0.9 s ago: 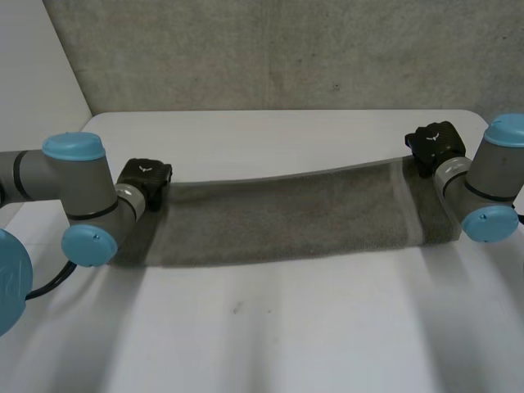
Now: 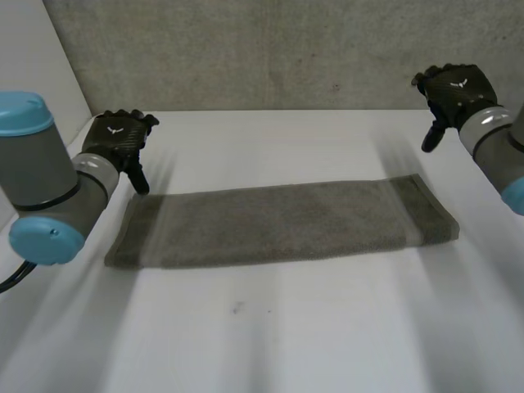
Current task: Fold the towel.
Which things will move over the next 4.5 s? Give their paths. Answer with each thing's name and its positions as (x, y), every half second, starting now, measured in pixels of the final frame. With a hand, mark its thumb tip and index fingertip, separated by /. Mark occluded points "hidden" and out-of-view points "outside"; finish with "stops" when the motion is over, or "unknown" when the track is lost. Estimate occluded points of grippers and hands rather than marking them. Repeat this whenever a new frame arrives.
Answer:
gray towel: (286, 223) (292, 224) (337, 228) (369, 234) (325, 234) (318, 235) (303, 234) (294, 235) (293, 238) (292, 240)
left robot hand: (144, 192)/(157, 122) (150, 211)/(157, 137) (154, 222)/(158, 146) (155, 223)/(159, 145) (156, 224)/(160, 146) (158, 226)/(163, 147) (164, 223)/(170, 144) (184, 232)/(190, 154) (227, 257)/(232, 185) (252, 273)/(257, 204)
right robot hand: (427, 149)/(413, 82) (441, 193)/(430, 155) (450, 219)/(440, 199) outside (289, 225)/(266, 193) (367, 236)/(334, 190) (307, 230)/(286, 202) (285, 234)/(269, 208) (320, 253)/(298, 204) (341, 265)/(315, 201)

